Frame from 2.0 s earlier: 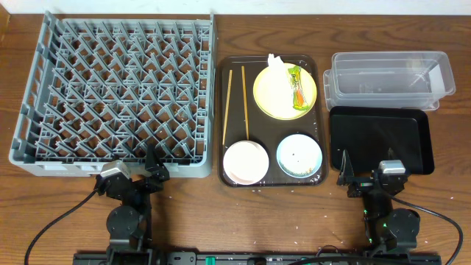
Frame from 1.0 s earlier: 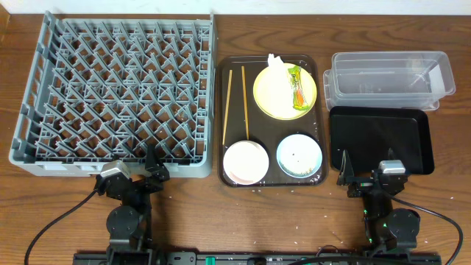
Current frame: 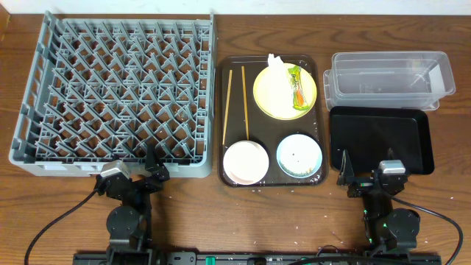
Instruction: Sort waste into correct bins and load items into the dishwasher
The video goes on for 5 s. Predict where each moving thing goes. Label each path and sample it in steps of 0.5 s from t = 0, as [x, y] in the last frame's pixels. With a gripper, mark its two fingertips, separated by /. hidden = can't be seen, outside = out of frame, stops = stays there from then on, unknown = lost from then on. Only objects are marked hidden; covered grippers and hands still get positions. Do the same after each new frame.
white crumpled napkin: [279, 83] [279, 83] [279, 83] [279, 83] [279, 83] [279, 83] [279, 83] [279, 83] [283, 70] [288, 54] [364, 63]
robot's left gripper: [118, 156]/[151, 146] [118, 156]/[151, 146] [118, 156]/[151, 146] [118, 156]/[151, 146] [135, 148]/[168, 146] [126, 131]/[163, 128] [134, 113]/[171, 104] [141, 116]/[176, 106] [148, 111]/[182, 104] [137, 110]/[175, 108] [138, 110]/[176, 108]
robot's right gripper: [345, 151]/[386, 150] [345, 151]/[386, 150] [345, 151]/[386, 150] [349, 151]/[391, 151] [336, 152]/[376, 144] [333, 130]/[371, 119] [292, 73]/[324, 67] [256, 85]/[279, 80] [273, 96]/[284, 95] [294, 70]/[294, 70] [357, 62]/[360, 65]

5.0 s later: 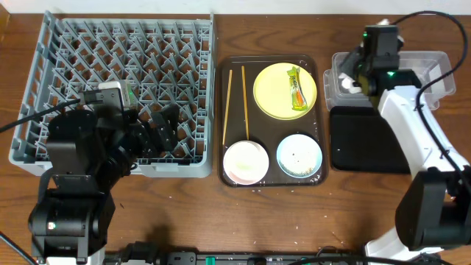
white crumpled napkin: [364, 63] [369, 84] [369, 84] [369, 84] [369, 84] [369, 84] hidden [369, 84] stops
green snack wrapper: [297, 88] [297, 88] [297, 88] hidden hidden [359, 90] hidden [362, 98] [362, 98] [362, 98] hidden
white cup: [246, 161] [246, 161] [246, 161] [246, 161] [246, 161] [246, 161] [246, 161] [246, 161] [251, 148] [256, 128] [250, 122]
robot's left gripper: [138, 110]/[176, 108] [138, 110]/[176, 108] [138, 110]/[176, 108] [138, 110]/[176, 108] [138, 110]/[176, 108] [138, 110]/[176, 108] [138, 110]/[176, 108] [141, 113]/[178, 111] [141, 113]/[178, 112] [156, 109]/[190, 109] [208, 106]/[223, 110]
robot's right gripper: [357, 62]/[360, 65] [333, 51]/[350, 56] [283, 83]/[305, 80] [296, 93]/[296, 93] [338, 69]/[338, 69] [369, 72]/[382, 85] [347, 55]/[364, 64] [257, 135]/[276, 130] [258, 150]/[259, 150] [275, 103]/[275, 103] [250, 88]/[250, 88]

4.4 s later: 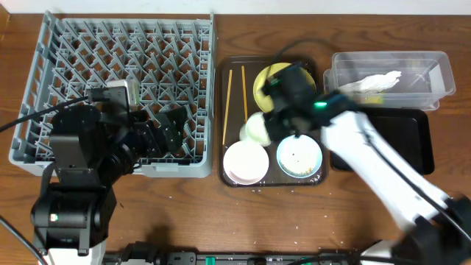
white cup: [257, 130] [251, 123] [245, 117] [238, 111] [216, 108] [162, 112] hidden [148, 147] stops
robot's left gripper: [149, 111]/[185, 110] [201, 102]/[220, 107] [223, 115]/[229, 120] [225, 114]/[231, 121] [198, 115]/[213, 113] [131, 128]/[154, 117] [115, 143]/[139, 130] [124, 148]/[153, 132] [139, 126]/[171, 116] [155, 123]/[186, 123] [155, 124]/[186, 124]
robot's right gripper: [271, 122]/[271, 122] [256, 80]/[256, 80] [236, 100]/[236, 100] [232, 111]/[233, 87] [267, 84]/[282, 76] [265, 108]/[294, 102] [257, 114]/[288, 105] [258, 114]/[289, 105] [271, 123]/[295, 119] [277, 146]/[291, 145] [278, 154]/[283, 154]

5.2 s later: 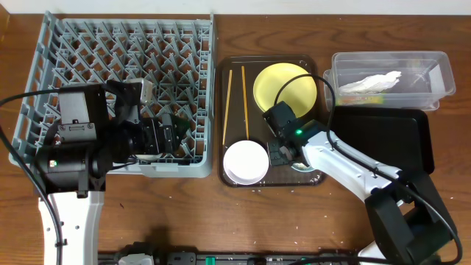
light blue bowl: [302, 150] [326, 138] [350, 125] [365, 119] [366, 121] [360, 116] [358, 119] [357, 123] [355, 117] [355, 113] [354, 120]
rice and food scraps: [302, 153] [329, 146] [356, 138] [373, 138] [374, 146] [370, 143] stops
robot's right gripper: [282, 154]/[282, 154] [281, 142]/[281, 142] [337, 108]/[337, 108] [365, 111]/[365, 111] [366, 111]/[366, 111] [360, 107]/[360, 107] [358, 112]/[358, 112] [356, 114]/[356, 114] [357, 109]/[357, 109] [356, 110]/[356, 110] [354, 114]/[354, 114]

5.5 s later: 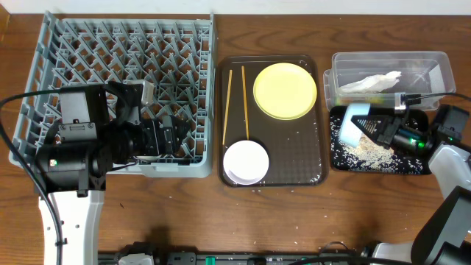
light blue bowl: [354, 124] [353, 120] [346, 120] [320, 116] [298, 139] [302, 139] stops
robot's left gripper: [156, 126]/[187, 127] [156, 126]/[187, 126] [156, 126]/[187, 126] [156, 123]/[186, 123] [156, 121]/[185, 120] [179, 99]/[207, 103] [217, 77]/[241, 80] [235, 94]/[247, 95] [239, 108]/[250, 109] [243, 110]/[244, 110] [237, 94]/[239, 94]
robot's right gripper: [353, 118]/[353, 118] [354, 115]/[354, 115] [347, 109]/[347, 109] [309, 110]/[309, 110] [277, 140]/[277, 140] [273, 144]/[294, 140] [301, 107]/[323, 109] [299, 114]/[320, 116] stops

